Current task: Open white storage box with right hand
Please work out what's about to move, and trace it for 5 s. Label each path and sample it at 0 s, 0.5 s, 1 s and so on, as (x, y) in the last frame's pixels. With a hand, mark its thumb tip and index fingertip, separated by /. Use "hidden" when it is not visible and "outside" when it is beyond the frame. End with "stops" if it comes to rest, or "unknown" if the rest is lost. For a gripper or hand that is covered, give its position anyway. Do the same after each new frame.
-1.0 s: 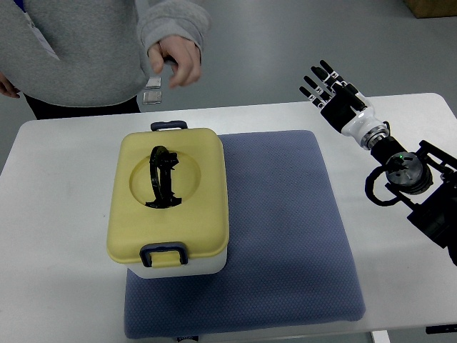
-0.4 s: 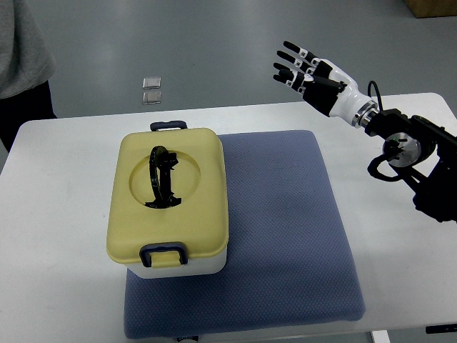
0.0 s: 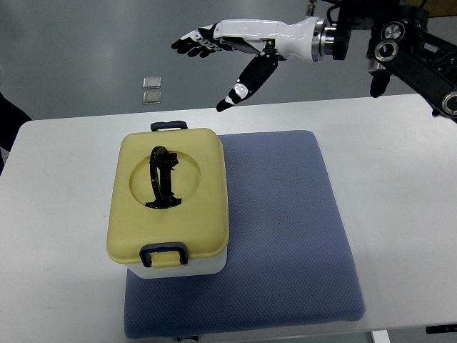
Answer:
yellow lid with black handle: (169, 194) (169, 194) (169, 194) (167, 194) (161, 196) (138, 174) (265, 103) (326, 152) (297, 194) (288, 200) (288, 200)
black and white robot hand: (218, 109)/(176, 50) (198, 146)/(133, 103) (192, 176)/(129, 135) (182, 188)/(128, 157) (166, 178)/(140, 170) (151, 134)/(136, 134) (286, 78)/(274, 75) (343, 130)/(332, 130) (309, 175)/(291, 168) (302, 179)/(269, 151) (303, 161)/(276, 115)

